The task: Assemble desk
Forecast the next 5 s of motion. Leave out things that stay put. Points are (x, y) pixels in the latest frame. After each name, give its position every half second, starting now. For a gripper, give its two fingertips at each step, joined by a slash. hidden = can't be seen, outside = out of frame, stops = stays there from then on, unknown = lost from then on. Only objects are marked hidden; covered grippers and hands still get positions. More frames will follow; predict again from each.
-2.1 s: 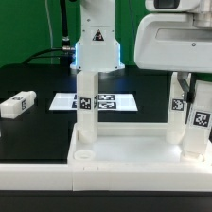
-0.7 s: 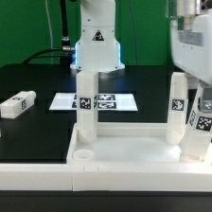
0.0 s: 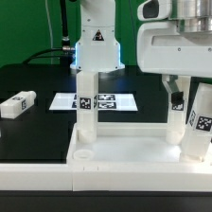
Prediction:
gripper: (182, 104)/outside (183, 105)/outside (189, 105)/outside (190, 105)/(209, 109) (198, 106)/(203, 111) (186, 103)/(205, 111) (175, 105)/outside (179, 105)/outside (186, 106)/(205, 109) (192, 105)/(196, 111) (194, 104)/(198, 113)

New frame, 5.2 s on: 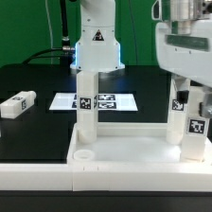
white tagged desk leg: (197, 126) (197, 126) (197, 126) (194, 126) (195, 126) (196, 126) (197, 126) (197, 126) (193, 126) (193, 127) (195, 127)
gripper: (185, 104)/(206, 115) (181, 106)/outside (177, 107)/outside (185, 107)/(205, 110) (188, 106)/(196, 112) (194, 106)/(196, 111) (186, 101)/outside (173, 105)/outside (177, 109)/(209, 112) (184, 109)/(203, 113) (193, 108)/(198, 114)

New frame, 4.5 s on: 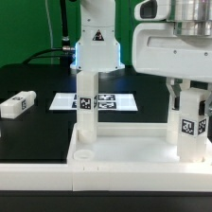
white tagged desk leg: (193, 127) (195, 127) (196, 127) (195, 127) (195, 127) (196, 127) (196, 127) (194, 127) (191, 127) (187, 126) (186, 126)
white square desk top: (143, 147) (143, 147) (143, 147) (143, 147) (143, 147) (143, 147) (143, 147) (141, 147) (132, 143) (131, 144) (131, 144)
white tagged desk leg: (87, 105) (87, 105) (87, 105) (87, 105) (87, 105) (87, 105) (87, 105) (88, 104) (88, 100) stops
gripper: (184, 109)/(203, 113) (193, 108)/(198, 114) (198, 108)/(200, 114) (193, 102)/outside (178, 104)/outside (179, 109)/outside (189, 109)/(208, 113) (193, 108)/(198, 114) (190, 108)/(190, 114) (190, 101)/(189, 112) (176, 69)/(177, 72)

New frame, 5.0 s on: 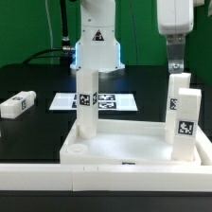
gripper: (176, 69)/(177, 72) (176, 70)/(178, 74) (133, 58)/(144, 59) (126, 60)/(149, 59) (87, 59)/(120, 57) (74, 55)/(107, 51) (48, 60)/(78, 55) (14, 67)/(42, 62) (1, 76)/(29, 74) outside/(25, 87) outside/(19, 100)

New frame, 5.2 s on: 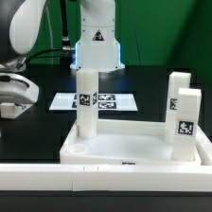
white tagged desk leg: (18, 104) (19, 104) (20, 104) (20, 104) (23, 85) (21, 75) (16, 67) (16, 61) (19, 63) (25, 68) (20, 64)
gripper: outside/(18, 104) outside/(25, 109) (5, 108)/(17, 108) (5, 108)/(17, 108) (9, 85)/(22, 85) (4, 78)/(18, 78) (2, 49)/(19, 48) outside/(13, 53) (8, 32)/(28, 32) (19, 39)/(38, 41) (9, 34)/(28, 35)

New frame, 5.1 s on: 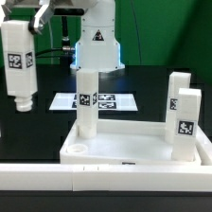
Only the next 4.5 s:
white tagged desk leg: (20, 64) (76, 80) (71, 86) (83, 94) (86, 98) (84, 102) (83, 100) (82, 99) stops
gripper: (11, 33)/(30, 34) (63, 50)/(84, 47) (56, 57)/(76, 56) (69, 66)/(89, 64) (69, 64)/(88, 63) (74, 76)/(94, 75) (74, 71)/(94, 72) (77, 71)/(97, 71) (74, 65)/(94, 65) (73, 73)/(93, 75)

